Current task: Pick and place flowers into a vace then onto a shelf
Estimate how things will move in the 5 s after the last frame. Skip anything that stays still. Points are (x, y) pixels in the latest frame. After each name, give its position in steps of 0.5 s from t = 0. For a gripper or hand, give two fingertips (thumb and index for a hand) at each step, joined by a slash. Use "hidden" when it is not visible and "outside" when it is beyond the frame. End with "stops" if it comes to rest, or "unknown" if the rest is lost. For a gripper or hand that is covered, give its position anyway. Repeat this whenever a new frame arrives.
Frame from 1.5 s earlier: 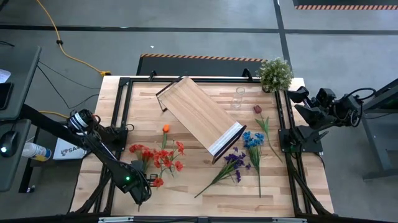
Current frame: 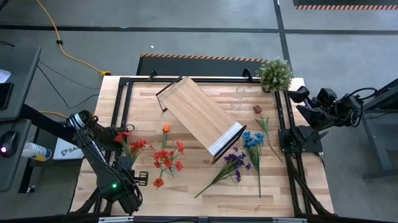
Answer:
red flower bunch: (131, 151) (133, 146) (136, 142) (137, 142) (138, 142) (139, 144) (137, 143) (136, 142) (138, 142) (142, 141) (150, 136)
robot's left gripper: (128, 175)/(128, 175) (133, 169)/(134, 169) (134, 162)/(135, 162) (134, 156)/(134, 157) (138, 160)/(139, 160) (136, 165)/(137, 166) (131, 164)/(131, 164) (130, 163)/(130, 163) (133, 162)/(133, 162) (140, 163)/(140, 164) (149, 160)/(150, 161)

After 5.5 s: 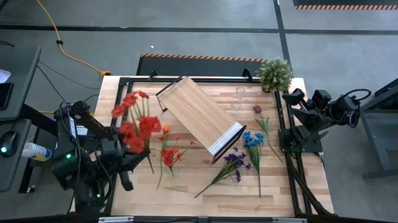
red flower bunch: (137, 125) (151, 149) (162, 168) (169, 181) (183, 171) (191, 162) (191, 160) (190, 160) stops
robot's left gripper: (150, 150)/(150, 151) (161, 162)/(161, 163) (172, 177)/(173, 178) (175, 178)/(175, 179) (187, 168)/(188, 169) (184, 165)/(185, 166) (183, 164)/(183, 165) (183, 163)/(183, 164) (183, 163)/(183, 164) (183, 164)/(183, 164) (180, 162)/(180, 163)

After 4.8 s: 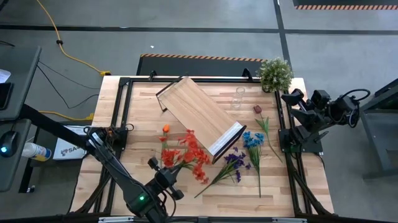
red flower bunch: (192, 158) (188, 155) (185, 153) (185, 152) (184, 154) (178, 162) (176, 166) stops
robot's left gripper: (181, 164)/(182, 164) (178, 161)/(179, 162) (178, 161)/(179, 162) (177, 163)/(178, 164) (177, 162)/(179, 164) (175, 161)/(180, 166) (172, 163)/(179, 169) (171, 168)/(178, 176) (166, 174)/(173, 183) (164, 190)/(170, 200) (155, 195)/(160, 207)

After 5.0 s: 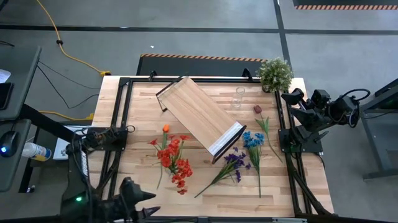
human hand: outside outside (383, 196)/(379, 201) (366, 181)/(367, 188) (341, 123)/(341, 129) (298, 54)/(296, 60) (269, 28)/(271, 36) outside (172, 5)/(176, 8) (120, 3)/(124, 5) outside
robot's left gripper: (155, 195)/(160, 207) (153, 195)/(160, 204) (140, 183)/(149, 188) (141, 172)/(150, 175) (146, 164)/(153, 166) (148, 156)/(156, 159) (154, 153)/(161, 155) stops

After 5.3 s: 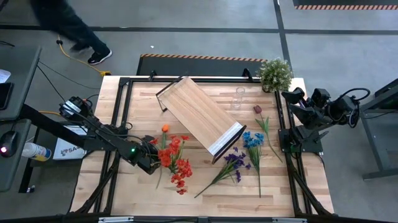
orange tulip: (162, 149) (162, 148) (162, 148) (162, 147) (162, 147) (161, 147) (160, 147) (154, 150) (143, 153) (138, 150) (135, 148)
robot's left gripper: (152, 152)/(159, 154) (155, 151)/(160, 153) (157, 151)/(162, 153) (158, 152)/(163, 154) (157, 152)/(163, 155) (154, 153)/(160, 156) (155, 154)/(156, 154) (152, 156)/(152, 156) (137, 162)/(137, 162) (132, 161)/(132, 161) (134, 158)/(134, 158)

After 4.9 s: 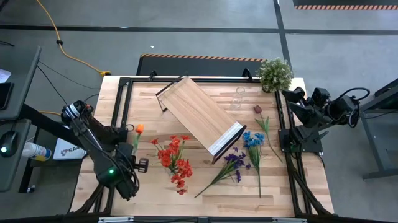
orange tulip: (134, 149) (138, 146) (141, 144) (140, 144) (139, 147) (144, 143) (144, 134) (145, 134) (152, 140) stops
robot's left gripper: (133, 158)/(133, 158) (135, 159)/(135, 159) (138, 155)/(138, 155) (138, 155)/(138, 155) (135, 159)/(135, 159) (141, 157)/(141, 157) (143, 146)/(143, 146) (147, 150)/(147, 150) (156, 156)/(156, 156) (155, 157)/(155, 157) (150, 149)/(150, 149)

